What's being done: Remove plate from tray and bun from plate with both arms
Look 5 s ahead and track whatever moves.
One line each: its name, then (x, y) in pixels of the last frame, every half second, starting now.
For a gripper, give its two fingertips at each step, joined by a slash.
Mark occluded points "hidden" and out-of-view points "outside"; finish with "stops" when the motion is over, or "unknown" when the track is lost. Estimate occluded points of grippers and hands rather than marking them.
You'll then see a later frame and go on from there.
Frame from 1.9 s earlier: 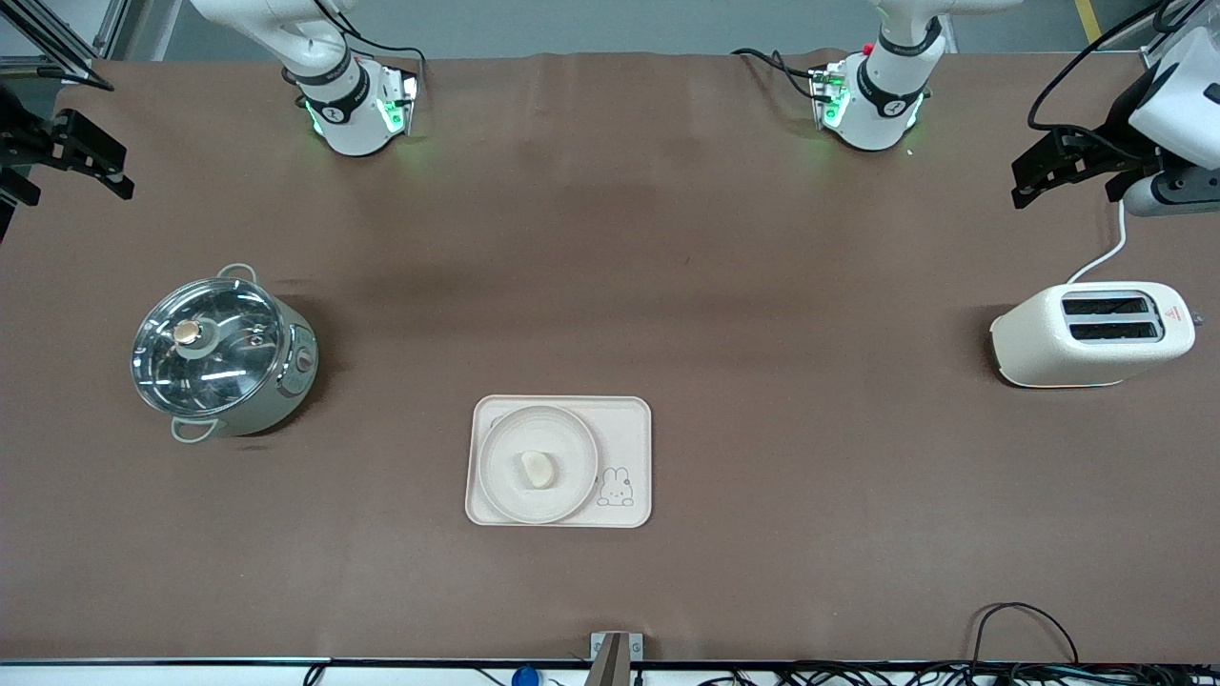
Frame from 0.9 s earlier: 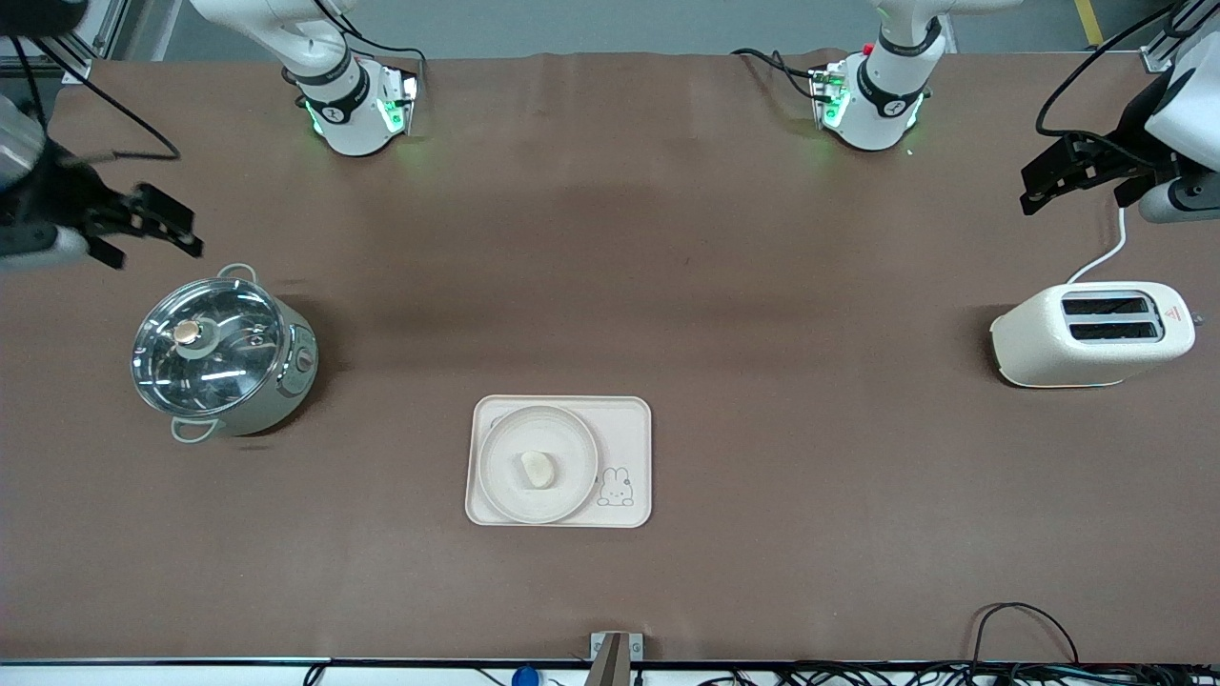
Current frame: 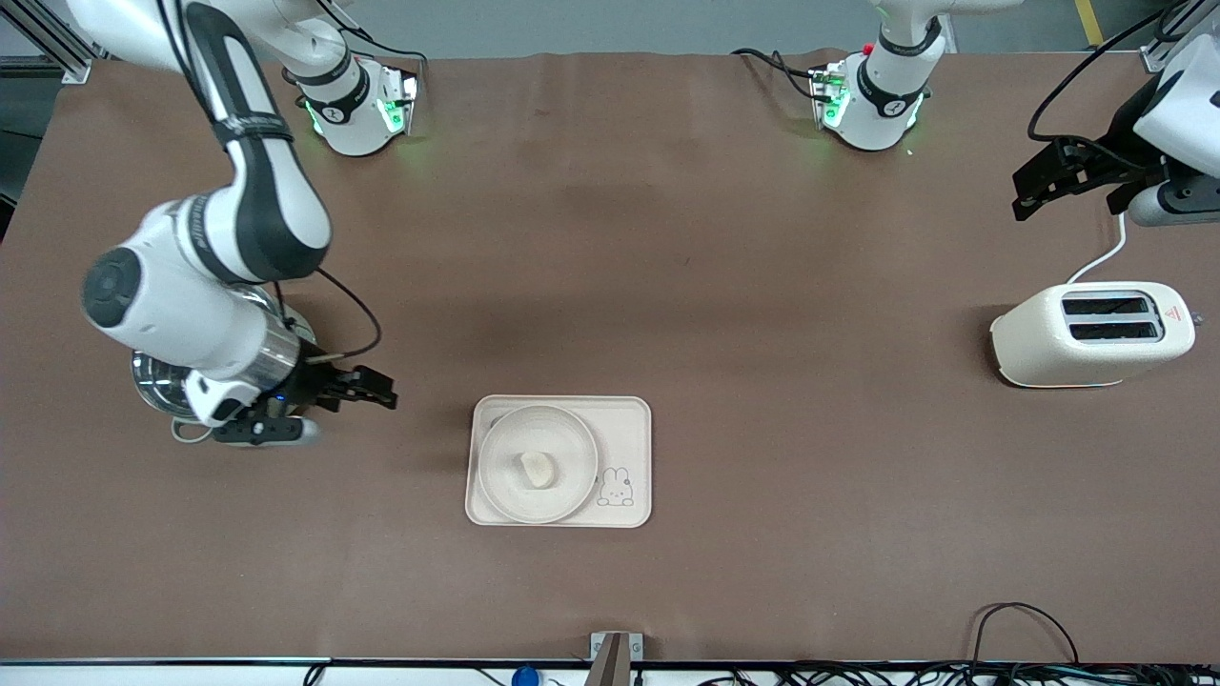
round white plate: (538, 465) (538, 465) (538, 465) (538, 465) (538, 465) (538, 466) (539, 466) (540, 467) (558, 463) (565, 419) (569, 358)
small white bun: (538, 469) (538, 469) (538, 469) (538, 469) (538, 469) (538, 470) (539, 471) (539, 473) (556, 467) (563, 426) (569, 364)
robot's left gripper: (1020, 213)/(1107, 207) (1029, 212)/(1116, 206) (1030, 213)/(1117, 206) (1027, 216)/(1114, 209) (1030, 217)/(1117, 210) (1023, 225)/(1109, 218) (1016, 225)/(1102, 219) (1016, 225)/(1102, 219) (1015, 225)/(1101, 220) (1004, 224)/(1091, 220) (998, 225)/(1085, 221)
robot's right gripper: (340, 406)/(393, 404) (373, 425)/(424, 426) (418, 437)/(468, 438) (445, 454)/(493, 455) (461, 459)/(497, 460) (468, 462)/(492, 462) (475, 462)/(487, 462) (481, 468)/(483, 468) (498, 461)/(499, 461) (504, 424)/(505, 424) (516, 355)/(518, 355)

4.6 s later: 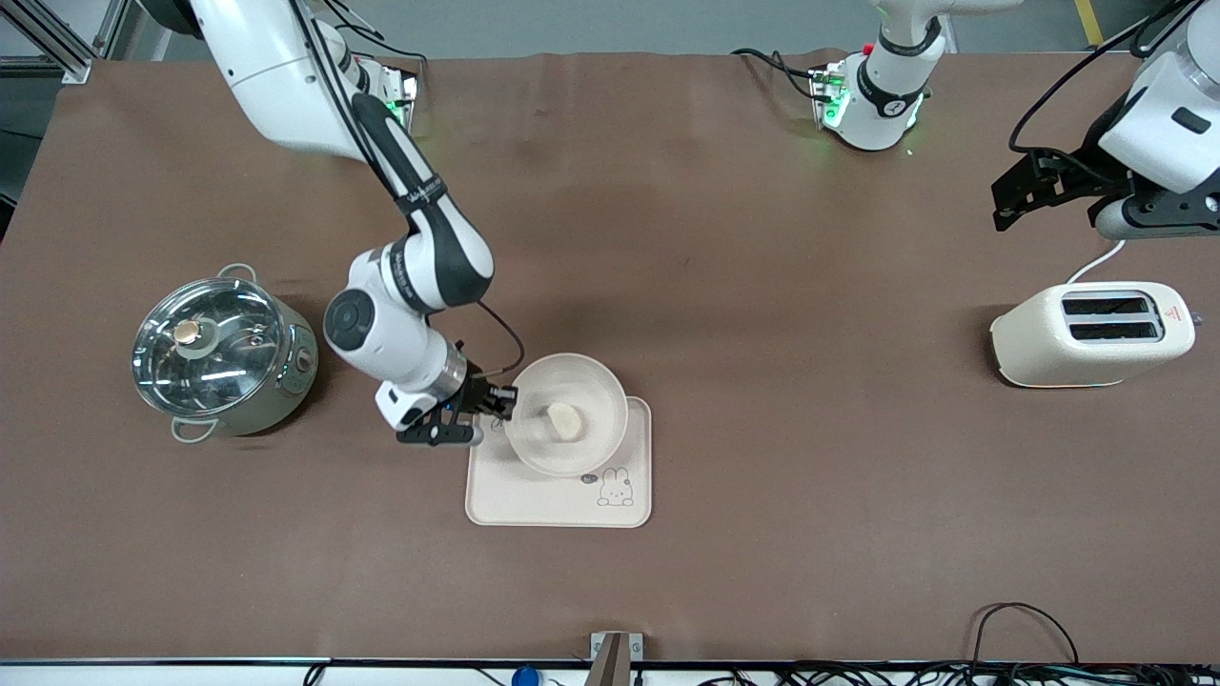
round white plate: (566, 414) (570, 350) (570, 336) stops
small white bun: (564, 421) (570, 356) (570, 341) (570, 341) (570, 341) hidden hidden hidden hidden hidden hidden
robot's left gripper: (1002, 224)/(1088, 220) (998, 225)/(1085, 221) (995, 226)/(1081, 222) (911, 262)/(992, 266) (704, 313)/(768, 299) (599, 344)/(648, 322) (550, 348)/(585, 332) (555, 353)/(580, 341) (569, 345)/(573, 343) (603, 372)/(607, 370) (731, 408)/(734, 405)
robot's right gripper: (505, 417)/(507, 417) (515, 351)/(517, 351) (514, 339)/(517, 339) (497, 338)/(528, 335) (461, 323)/(506, 322) (298, 308)/(354, 302) (120, 294)/(194, 288) outside/(83, 222) outside/(71, 204) (6, 204)/(100, 198) outside/(91, 244)

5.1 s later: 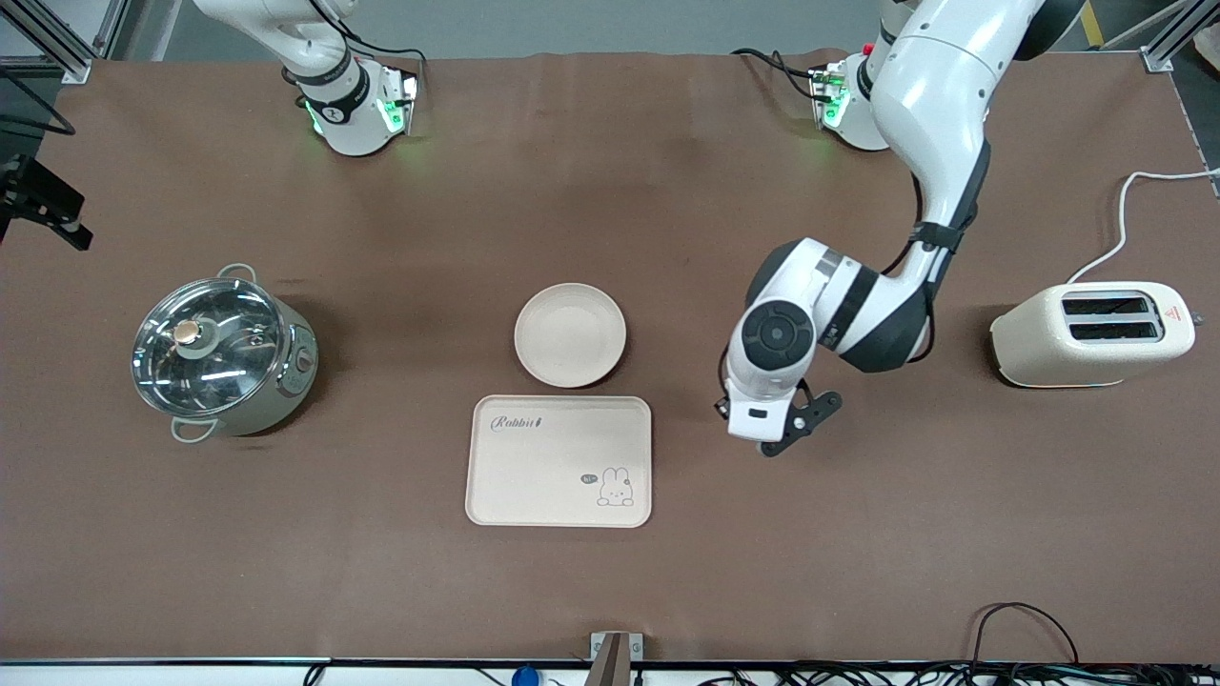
robot's left gripper: (748, 399)/(752, 396) (799, 378)/(802, 376) (799, 386)/(804, 382) (812, 403)/(818, 398) (851, 419)/(858, 413) (843, 440)/(870, 416) (866, 459)/(914, 423) (926, 430)/(992, 403) (998, 338)/(1082, 325) (1038, 275)/(1130, 269) (1027, 241)/(1116, 239)
robot's right gripper: outside/(84, 243) outside/(92, 230) (3, 230)/(95, 225) stops

